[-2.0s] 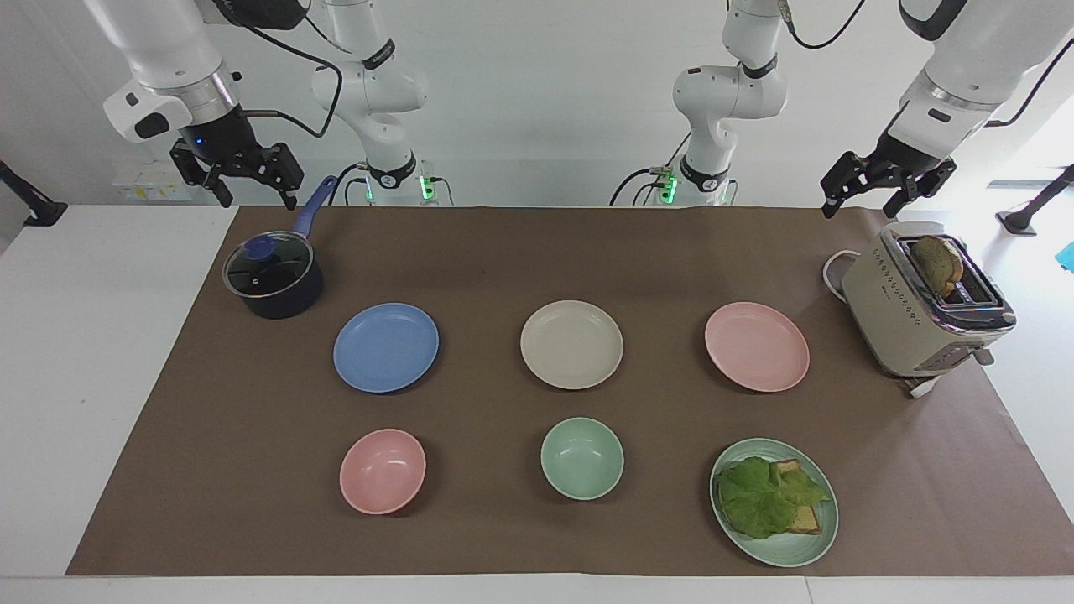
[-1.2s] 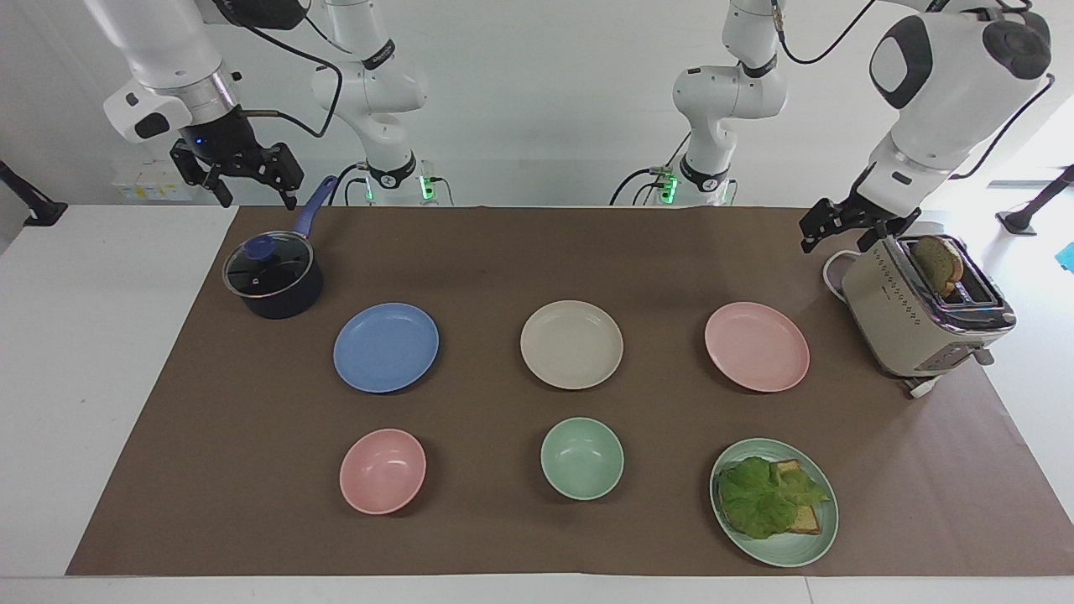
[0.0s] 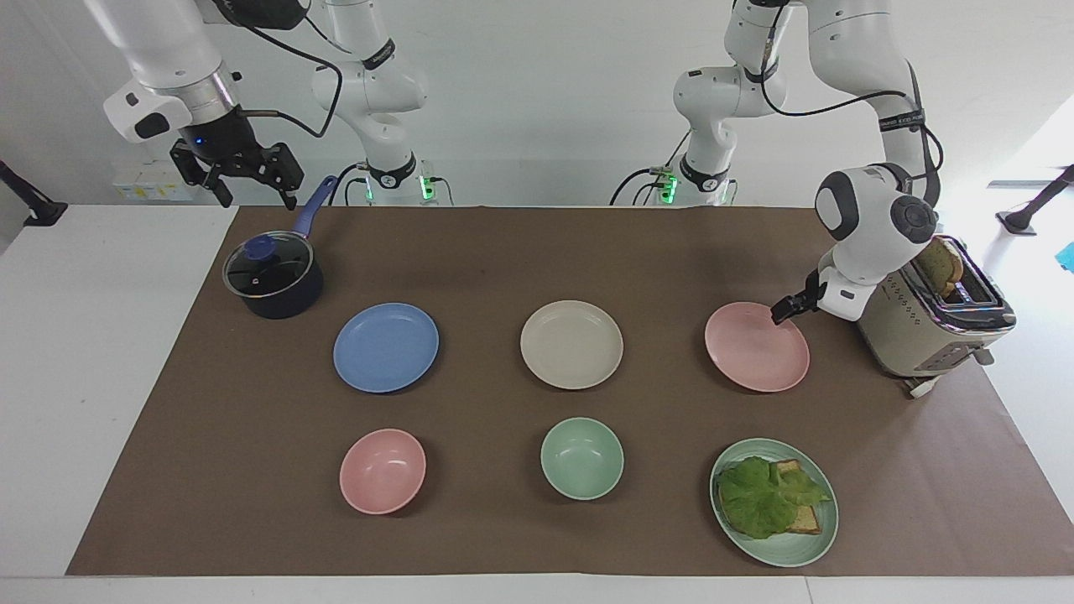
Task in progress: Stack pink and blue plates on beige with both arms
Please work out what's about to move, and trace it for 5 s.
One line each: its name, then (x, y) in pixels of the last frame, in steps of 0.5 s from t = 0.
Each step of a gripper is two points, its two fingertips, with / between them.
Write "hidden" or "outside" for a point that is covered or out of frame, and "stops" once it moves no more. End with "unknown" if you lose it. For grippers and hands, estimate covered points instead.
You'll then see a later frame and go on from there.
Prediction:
pink plate: (757, 346) (756, 345) (746, 340) (730, 325) (646, 312) (584, 318) (572, 340) stops
robot's left gripper: (779, 321)/(813, 309) (780, 320)/(792, 315) (785, 320)/(786, 320) (786, 300)/(787, 299) (690, 292)/(691, 292) (622, 299)/(624, 299) (620, 321)/(621, 320) (613, 324)/(633, 319) (664, 325)/(707, 317) (793, 273)/(845, 271) (830, 225)/(888, 224)

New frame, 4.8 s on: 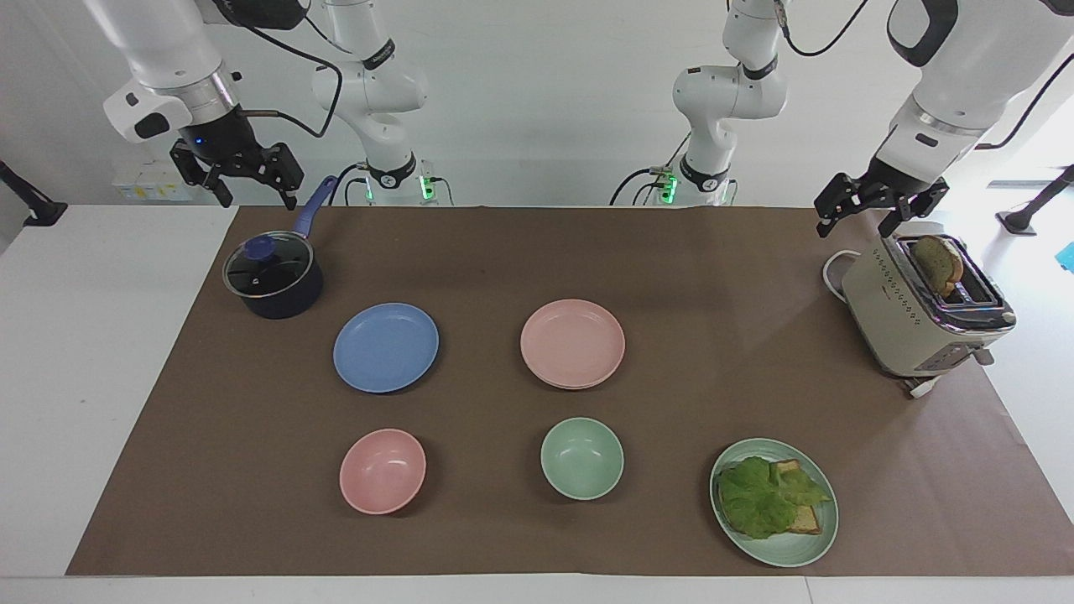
blue plate: (386, 347) (386, 347) (386, 347) (386, 347) (386, 347) (386, 347) (387, 346) (385, 331) (455, 319) (540, 322) (574, 335)
robot's right gripper: (230, 202)/(290, 205) (229, 208)/(289, 211) (253, 233)/(308, 235) (285, 308)/(335, 309) (307, 337)/(353, 336) (315, 347)/(356, 345) (336, 349)/(341, 348) (326, 333)/(329, 333) (385, 319)/(387, 319) (490, 323)/(492, 323) (523, 334)/(525, 333)

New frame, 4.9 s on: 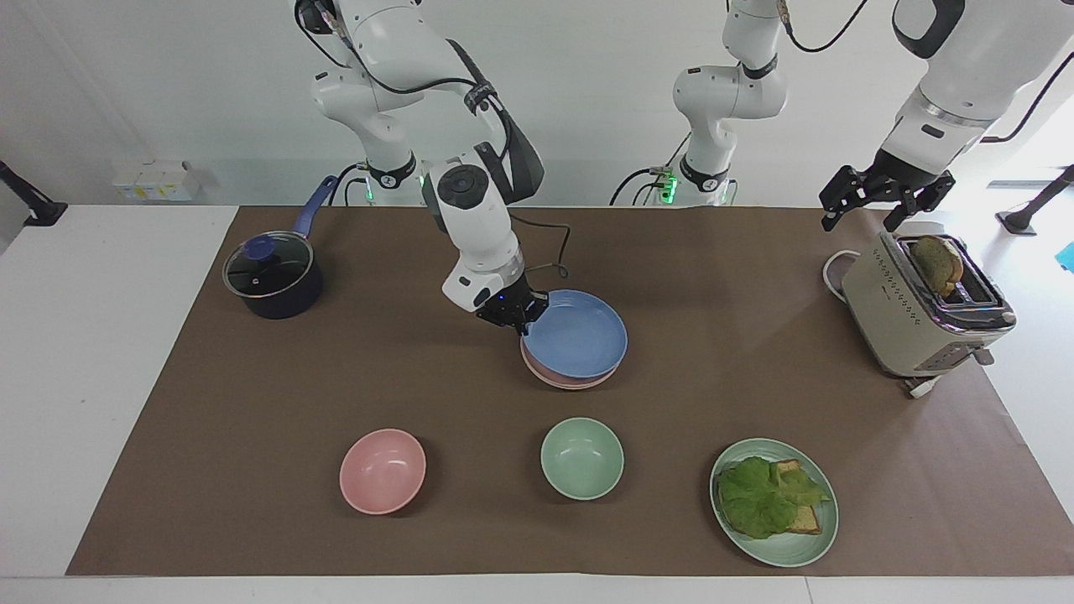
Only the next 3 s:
robot's right gripper: (521, 333)/(523, 332) (522, 336)/(525, 335) (497, 340)/(534, 336) (404, 323)/(457, 323) (340, 268)/(396, 273) (267, 211)/(322, 221) (241, 202)/(299, 206)

